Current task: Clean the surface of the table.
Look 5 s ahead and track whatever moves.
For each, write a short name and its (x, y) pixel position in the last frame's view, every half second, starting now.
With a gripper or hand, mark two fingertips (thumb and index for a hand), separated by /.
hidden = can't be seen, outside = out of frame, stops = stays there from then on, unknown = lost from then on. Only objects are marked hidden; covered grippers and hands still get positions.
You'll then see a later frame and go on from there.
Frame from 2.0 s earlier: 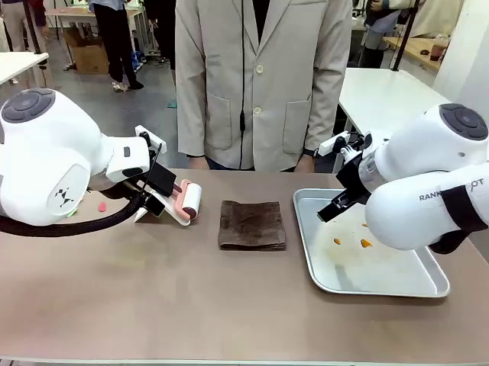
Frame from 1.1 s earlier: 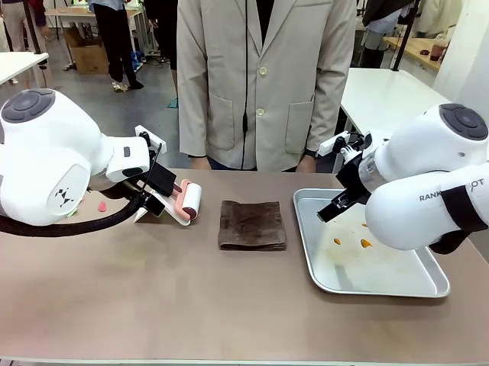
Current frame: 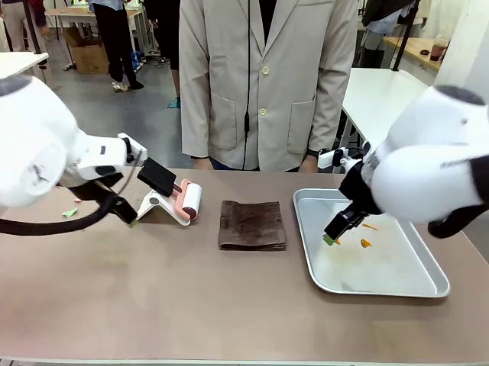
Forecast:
robot's left gripper: (134, 226)/(109, 207) (90, 188)/(61, 186) outside outside outside outside outside (90, 121)/(74, 139) (126, 142)/(108, 158) (139, 152)/(119, 167) (139, 153)/(120, 169)
robot's right gripper: (351, 224)/(327, 240) (397, 209)/(372, 208) (462, 175)/(470, 144) outside outside outside (447, 161)/(430, 131) (363, 162)/(336, 146) (307, 193)/(275, 178) (304, 198)/(271, 183) (302, 200)/(270, 185)

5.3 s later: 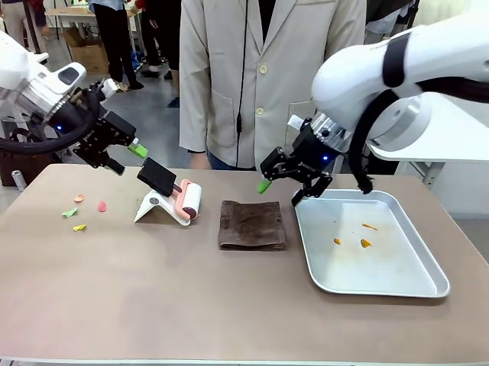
robot's left gripper: (146, 157)/(126, 173) (158, 165)/(135, 181) (156, 167)/(133, 184) (156, 167)/(135, 184) (157, 165)/(138, 183) (158, 166)/(139, 183) (158, 164)/(140, 183) (161, 168)/(143, 187) (162, 169)/(144, 187) (160, 178)/(154, 184) (162, 176)/(158, 181)
robot's right gripper: (291, 205)/(260, 190) (274, 208)/(244, 196) (269, 211)/(239, 199) (271, 217)/(240, 206) (283, 219)/(251, 214) (287, 219)/(254, 216) (287, 220)/(255, 217) (288, 222)/(256, 218) (289, 225)/(256, 222) (274, 228)/(268, 228) (273, 227)/(263, 226)

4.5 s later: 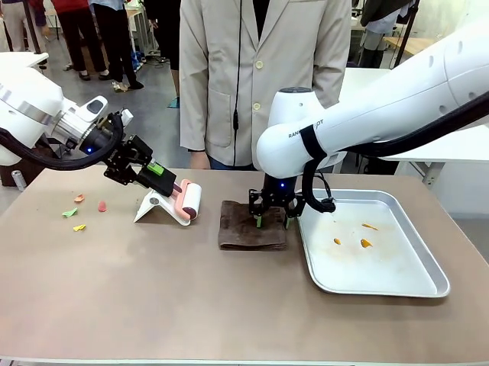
pink lint roller with black handle: (173, 191) (176, 188) (176, 187) (173, 179) (157, 164) (121, 149) (60, 146) (20, 152) (12, 159) (15, 160) (16, 161)
brown folded cloth: (252, 226) (254, 226) (254, 226) (254, 223) (258, 211) (275, 198) (338, 185) (405, 177) (449, 178) (443, 181) (443, 181)
robot's left gripper: (160, 178)/(154, 184) (162, 176)/(158, 181) (162, 175)/(158, 180) (162, 169)/(158, 174) (150, 153)/(148, 159) (100, 131)/(100, 139) (15, 133)/(19, 144) outside outside outside outside
robot's right gripper: (274, 228)/(268, 228) (273, 227)/(263, 226) (269, 226)/(266, 226) (265, 225)/(262, 225) (260, 207)/(259, 206) (270, 175)/(269, 173) (339, 169)/(340, 165) (428, 151)/(431, 147) (460, 159)/(463, 155) (455, 163)/(458, 159) (455, 163)/(458, 159)

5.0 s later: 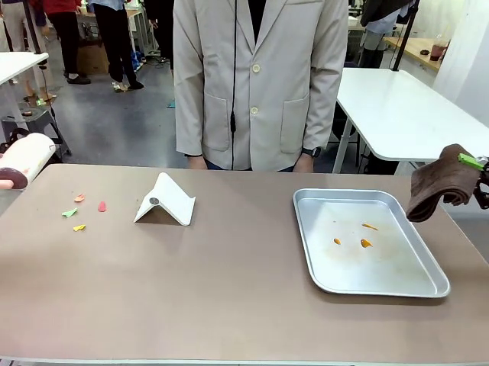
pink lint roller with black handle: (16, 161) (16, 161) (16, 161) (16, 161) (12, 167) (8, 174) (11, 188) (14, 197) (18, 205) (28, 203) (45, 199)
green paper scrap: (70, 213) (70, 213) (70, 213) (70, 213) (70, 213) (70, 213) (70, 213) (70, 213) (70, 213) (70, 213) (81, 206)
hand on the left: (206, 174)/(200, 183) (216, 149)/(214, 160) (141, 146)/(112, 159) (142, 149)/(115, 162) (143, 149)/(116, 161) (144, 149)/(118, 160) (144, 149)/(118, 160) (145, 149)/(119, 161) (150, 151)/(125, 162) (197, 169)/(190, 174) (193, 171)/(187, 177)
robot's left gripper: outside outside outside outside outside outside outside outside outside outside (17, 191)/(14, 198)

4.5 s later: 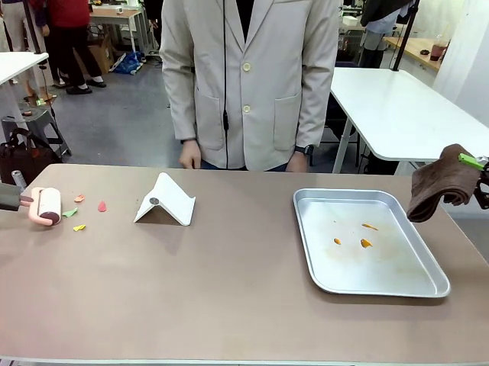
pink lint roller with black handle: (28, 203) (45, 199) (63, 195) (80, 191) (91, 177) (53, 152) (22, 164) (2, 183) (5, 199) (13, 217) (25, 221)
green paper scrap: (70, 213) (81, 206) (92, 200) (103, 194) (118, 177) (88, 153) hidden hidden (8, 205) (34, 219) hidden
orange paper scrap: (79, 198) (85, 193) (90, 189) (95, 184) (112, 167) (80, 140) hidden hidden (6, 185) (32, 201) hidden
hand on the left: (197, 169)/(190, 174) (193, 171)/(187, 177) (189, 173)/(183, 180) (185, 175)/(180, 183) (194, 174)/(188, 182) (204, 174)/(198, 183) (209, 175)/(202, 184) stops
hand on the right: (287, 172)/(292, 181) (285, 172)/(291, 181) (284, 173)/(289, 182) (283, 174)/(288, 183) (280, 173)/(285, 182) (289, 174)/(294, 183) (294, 175)/(300, 184) (298, 176)/(303, 185) stops
robot's left gripper: outside (17, 191)/(14, 198) (37, 188)/(33, 195) (59, 184)/(55, 191) (71, 174)/(68, 181) (22, 139)/(22, 148) outside outside outside outside outside

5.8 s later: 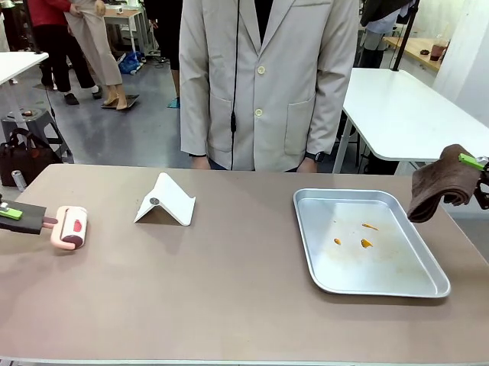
pink lint roller with black handle: (45, 223) (69, 222) (76, 204) (26, 169) (10, 179) (6, 192) stops
brown folded cloth: (443, 181) (443, 181) (443, 181) (443, 181) (443, 181) (443, 181) (443, 181) (443, 181) (435, 189) (414, 209) (419, 218)
green paper scrap: hidden (102, 223) (108, 206) (41, 167) (18, 174) (7, 190) stops
orange paper scrap: hidden (95, 210) (100, 191) (35, 153) (15, 159) (3, 174) stops
yellow paper scrap: hidden (95, 214) (100, 195) (34, 156) (11, 162) (2, 176) stops
robot's left gripper: (19, 218)/(16, 225) (45, 217)/(42, 224) (52, 202)/(51, 209) outside outside outside outside stops
robot's right gripper: (456, 163)/(458, 159) (456, 163)/(458, 159) (456, 163)/(458, 159) (456, 163)/(458, 159) (456, 163)/(458, 159) (456, 163)/(458, 160) (456, 163)/(458, 160) (456, 163)/(458, 160) (450, 166)/(452, 163) (415, 194)/(415, 191) (422, 204)/(420, 203)

